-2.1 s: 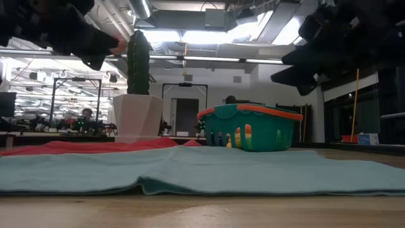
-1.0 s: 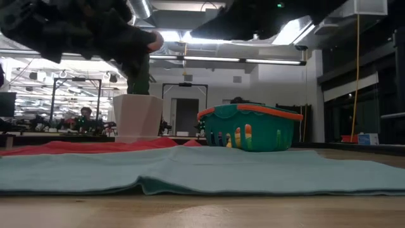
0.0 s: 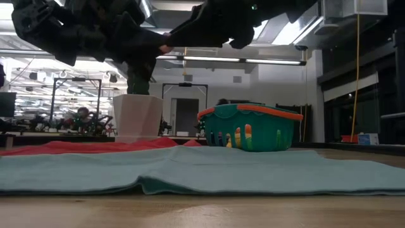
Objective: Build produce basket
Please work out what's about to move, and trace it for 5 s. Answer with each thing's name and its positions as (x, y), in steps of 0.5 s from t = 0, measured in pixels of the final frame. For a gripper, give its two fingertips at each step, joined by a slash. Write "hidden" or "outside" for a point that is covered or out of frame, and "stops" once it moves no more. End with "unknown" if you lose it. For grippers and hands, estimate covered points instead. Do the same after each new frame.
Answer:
pink toy peach: (165, 44) (166, 38) (166, 36) (166, 34) (165, 28) (173, 41) (183, 58) (197, 69) (218, 72) (238, 74) (250, 77)
robot's left gripper: (170, 47)/(168, 43) (173, 41)/(171, 38) (172, 39)/(170, 36) (173, 36)/(167, 27) (169, 25)/(163, 16) outside (139, 12)/(134, 7) (128, 22)/(126, 21) (126, 26)/(126, 26) (135, 34)/(133, 32) (137, 37)/(133, 34)
robot's right gripper: (166, 43)/(164, 40) (164, 38)/(163, 36) (164, 38)/(164, 37) (165, 39)/(164, 38) (164, 36)/(164, 36) (173, 60)/(172, 59) (179, 58)/(179, 59) (185, 66)/(185, 67) (198, 77)/(199, 78) (232, 68)/(233, 69) (246, 76)/(247, 77)

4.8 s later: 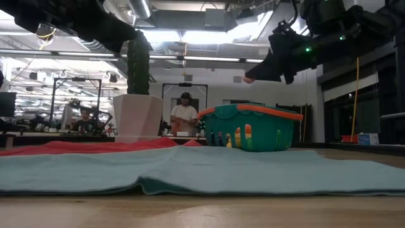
pink toy peach: (251, 76) (250, 79) (250, 82) (252, 85) hidden hidden hidden hidden hidden (249, 129) (249, 130)
robot's left gripper: (137, 35)/(133, 32) (136, 40)/(132, 36) (134, 46)/(129, 42) (133, 47)/(130, 44) (132, 46)/(130, 45) (131, 46)/(131, 46) (131, 49)/(129, 47) (131, 53)/(126, 50) stops
robot's right gripper: (245, 75)/(246, 76) (245, 81)/(246, 82) (246, 83)/(247, 84) (246, 84)/(247, 84) (256, 104)/(257, 105) (257, 116)/(259, 117) (254, 115)/(255, 116) stops

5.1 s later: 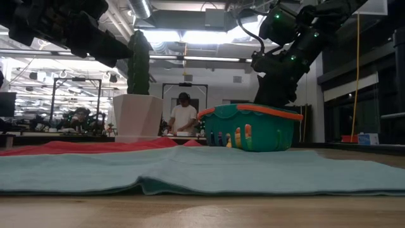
robot's left gripper: (132, 54)/(126, 50) (131, 53)/(127, 50) (130, 53)/(127, 51) (129, 52)/(128, 51) (129, 52)/(129, 51) (125, 45)/(123, 42) (99, 29)/(95, 25) outside (85, 29)/outside (24, 27)/outside outside
robot's right gripper: (251, 113)/(257, 117) (236, 78)/(240, 84) (238, 57)/(241, 65) (244, 24)/(243, 37) (252, 34)/(248, 47) (241, 48)/(239, 58) (241, 48)/(239, 58) (241, 48)/(239, 58) (242, 44)/(239, 55) (266, 49)/(259, 63) (292, 21)/(275, 45)

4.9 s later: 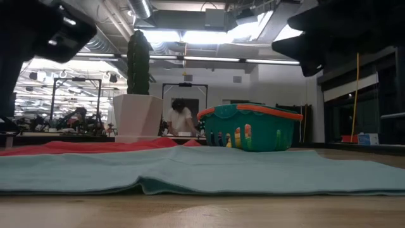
red toy strawberry: hidden hidden hidden hidden hidden hidden (3, 149) (19, 95) (54, 41) (101, 43) (148, 45)
robot's left gripper: (0, 95)/outside outside (1, 143)/outside outside outside outside outside outside (30, 71)/(30, 71) (91, 53)/(91, 53) (146, 44)/(146, 44)
robot's right gripper: (287, 25)/(272, 46) (302, 14)/(281, 41) (302, 14)/(281, 41) (302, 14)/(281, 41) (302, 14)/(281, 41) (302, 15)/(281, 42) (302, 15)/(281, 42) (301, 13)/(281, 41) (300, 10)/(282, 43) (291, 19)/(275, 46) (255, 50)/(251, 63)

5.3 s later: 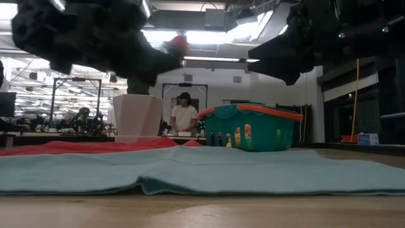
red toy strawberry: (177, 46) (208, 38) (219, 37) (221, 39) (222, 40) (222, 42) (222, 42) (227, 46) (228, 47) (247, 56) (271, 66)
robot's left gripper: (177, 63)/(177, 63) (215, 54)/(215, 54) (225, 55)/(225, 55) (225, 60)/(225, 60) (225, 59)/(225, 59) (225, 58)/(225, 58) (224, 54)/(224, 52) (209, 57)/(206, 50) (189, 52)/(184, 45) (187, 55)/(181, 48) (186, 57)/(180, 50)
robot's right gripper: (248, 55)/(247, 67) (243, 41)/(241, 54) (221, 41)/(221, 50) (212, 38)/(213, 47) (212, 42)/(213, 49) (212, 43)/(213, 48) (212, 42)/(213, 47) (219, 38)/(219, 44) (223, 44)/(223, 50) (230, 55)/(231, 60) (264, 61)/(266, 66)

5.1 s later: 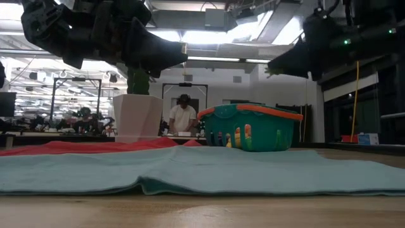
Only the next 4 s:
red toy strawberry: (276, 68) (275, 71) (265, 77) (254, 89) (242, 103) hidden hidden hidden hidden
robot's left gripper: (186, 57)/(180, 49) (186, 57)/(181, 49) (186, 58)/(180, 51) (185, 62)/(180, 56) (183, 69)/(178, 62) (183, 69)/(177, 62) (183, 69)/(177, 62) (182, 67)/(176, 62) (134, 56)/(124, 51)
robot's right gripper: (267, 64)/(270, 68) (268, 68)/(271, 72) (259, 75)/(262, 77) (252, 83)/(255, 85) (238, 101)/(242, 102) (236, 124)/(240, 124) (236, 125)/(242, 125) (233, 95)/(238, 97) (232, 84)/(239, 84)

